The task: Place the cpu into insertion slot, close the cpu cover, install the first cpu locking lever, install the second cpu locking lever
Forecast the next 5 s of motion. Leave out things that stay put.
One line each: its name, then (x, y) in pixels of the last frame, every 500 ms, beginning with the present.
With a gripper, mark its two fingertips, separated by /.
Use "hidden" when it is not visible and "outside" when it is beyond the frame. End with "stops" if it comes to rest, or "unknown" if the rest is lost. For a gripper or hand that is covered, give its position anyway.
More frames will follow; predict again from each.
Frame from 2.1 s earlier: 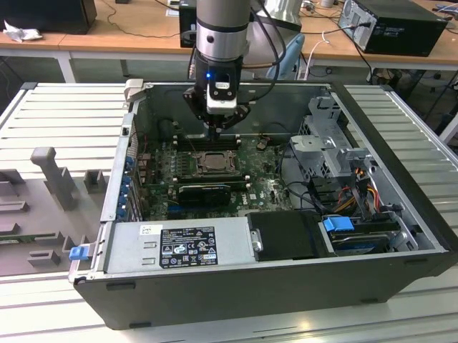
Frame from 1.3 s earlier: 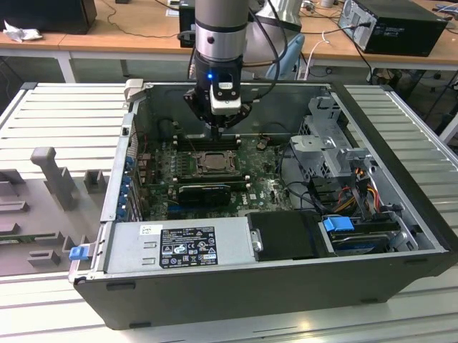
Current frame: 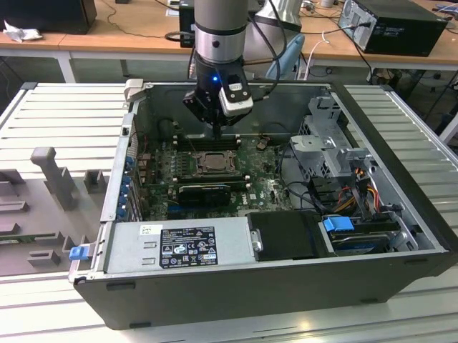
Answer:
gripper: (216, 145)/(216, 145) (215, 146)/(215, 146) (214, 146)/(214, 146) (191, 148)/(191, 148) (181, 149)/(181, 149) (176, 149)/(175, 149) (174, 149)/(173, 149) (174, 145)/(173, 145) (177, 144)/(176, 144) (182, 144)/(182, 144) (187, 144)/(187, 144)

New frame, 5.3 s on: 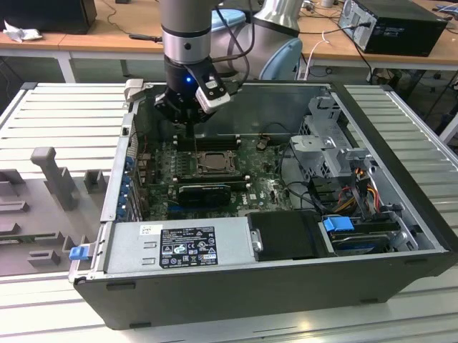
metal CPU locking lever: (195, 143) (198, 142) (207, 145) (211, 146) (211, 146) (211, 146) (211, 146) (211, 146) stops
gripper: (189, 144)/(189, 144) (195, 144)/(195, 144) (205, 144)/(204, 144) (212, 141)/(211, 141) (212, 141)/(212, 141) (213, 146)/(213, 146) (213, 147)/(213, 147) (215, 148)/(215, 148) (216, 149)/(216, 149) stops

